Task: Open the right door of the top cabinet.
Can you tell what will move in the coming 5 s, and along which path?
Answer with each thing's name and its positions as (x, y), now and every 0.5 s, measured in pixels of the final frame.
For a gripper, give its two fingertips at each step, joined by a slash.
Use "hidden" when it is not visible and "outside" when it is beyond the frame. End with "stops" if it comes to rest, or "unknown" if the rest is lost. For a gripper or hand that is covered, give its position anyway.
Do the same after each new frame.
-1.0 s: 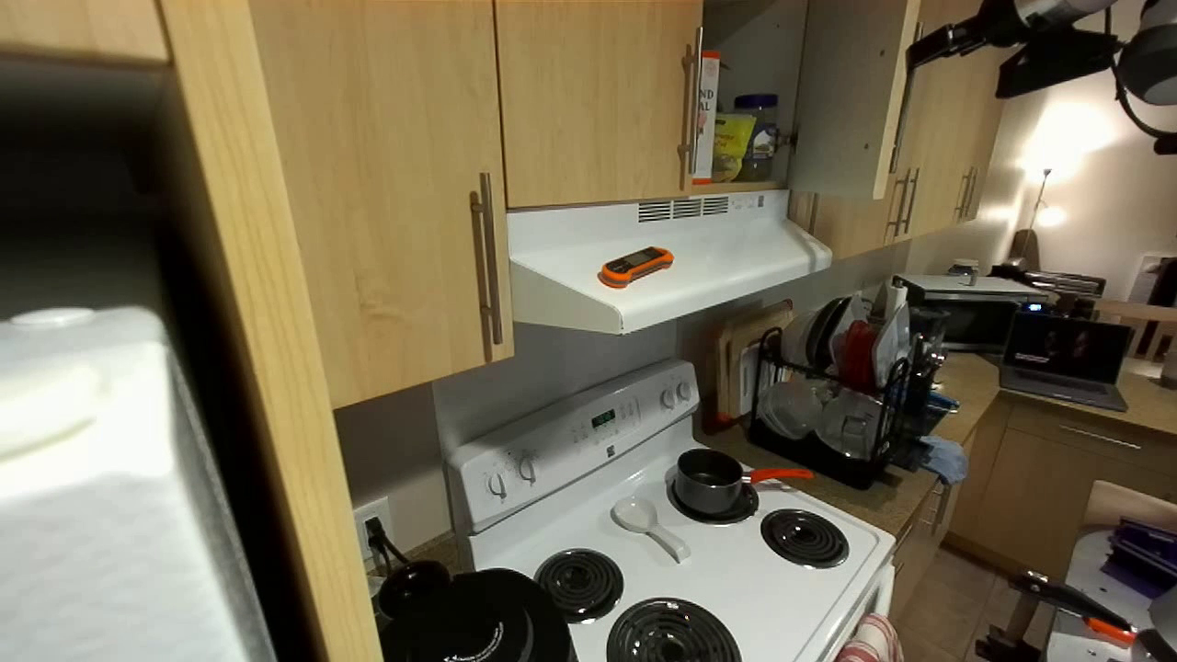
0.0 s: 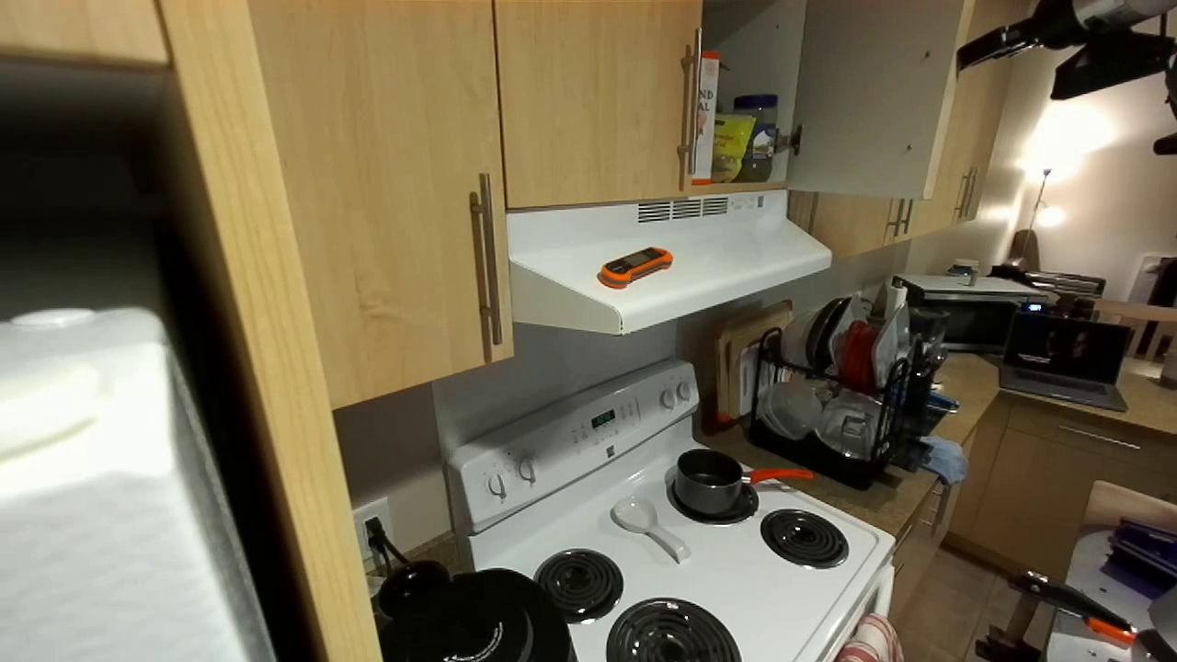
wooden cabinet door: (874, 88) (887, 88) (900, 88) (909, 88) stops
gripper: (1008, 51)/(955, 65) (1073, 60)/(1015, 74) (1096, 36)/(1032, 68) (1105, 18)/(1037, 60) (1105, 17)/(1037, 60) outside/(1072, 36) outside outside/(1031, 9) (1018, 28)/(956, 43) (954, 78)/(903, 85) (903, 103)/(857, 104)

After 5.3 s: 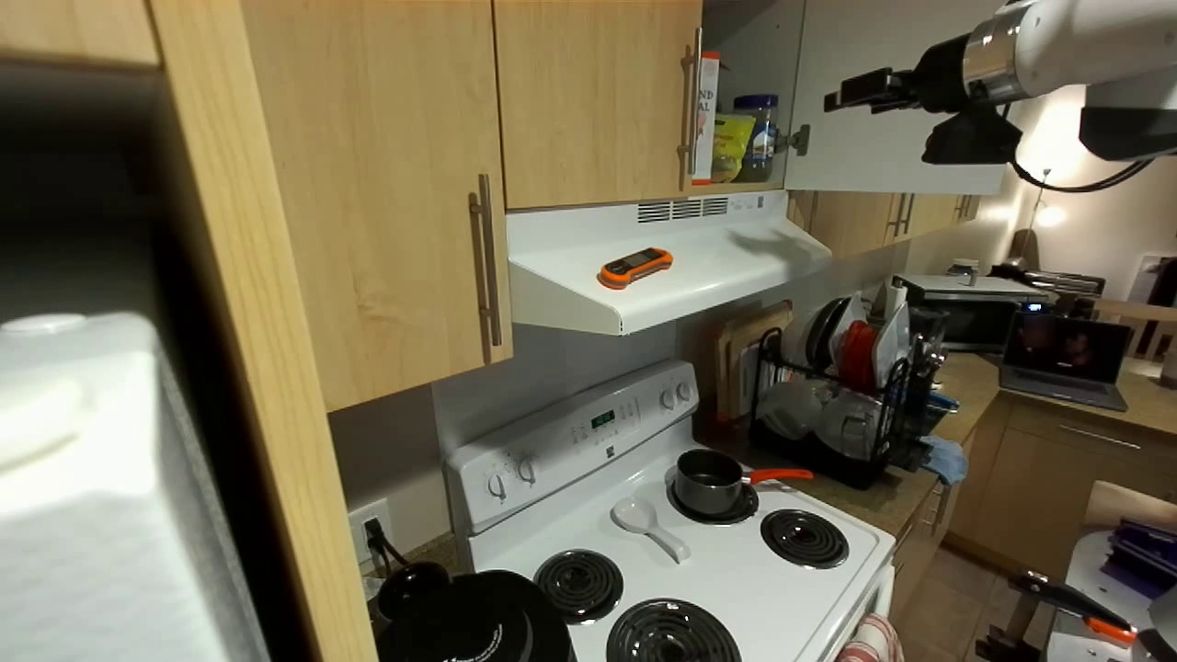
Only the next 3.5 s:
gripper: (870, 105)/(827, 102) (842, 103)/(800, 99) (828, 95)/(786, 92) (816, 83)/(775, 78) (805, 86)/(766, 76) stops

